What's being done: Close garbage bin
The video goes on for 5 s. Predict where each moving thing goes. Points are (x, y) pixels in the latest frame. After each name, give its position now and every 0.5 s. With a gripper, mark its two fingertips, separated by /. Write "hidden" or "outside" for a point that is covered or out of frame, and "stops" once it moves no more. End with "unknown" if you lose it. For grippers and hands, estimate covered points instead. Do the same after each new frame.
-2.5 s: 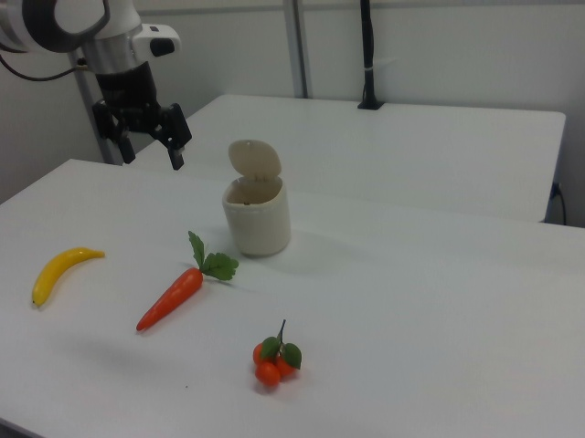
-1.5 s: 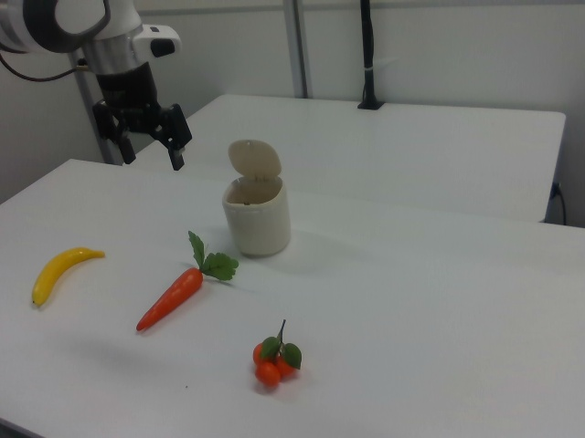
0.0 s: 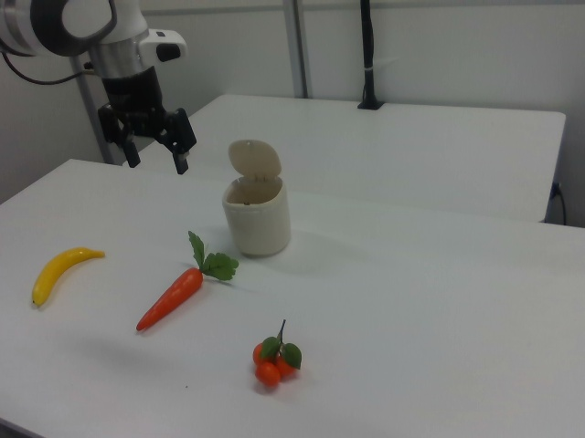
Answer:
gripper: (184, 171)/(141, 166) (181, 175)/(153, 171) (169, 168)/(169, 168) (187, 157)/(187, 157) (213, 130)/(213, 130) (243, 116)/(243, 115) (252, 115)/(251, 115) (259, 129)/(259, 129) (261, 136)/(260, 136) (263, 144)/(263, 144) (259, 155)/(258, 155)

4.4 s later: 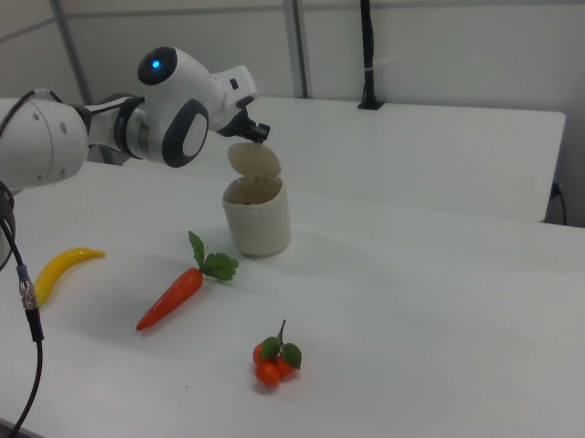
cream garbage bin lid: (254, 161) (253, 168) (252, 176) (253, 184) (253, 189) stops
gripper: (263, 141)/(262, 141) (260, 153)/(260, 153) (256, 171)/(256, 171) (254, 184)/(254, 184) (252, 193)/(252, 193) (253, 195)/(252, 194) (253, 194)/(252, 194) (238, 179)/(231, 177) (205, 172)/(171, 159) (164, 168)/(128, 154) (164, 169)/(123, 161)

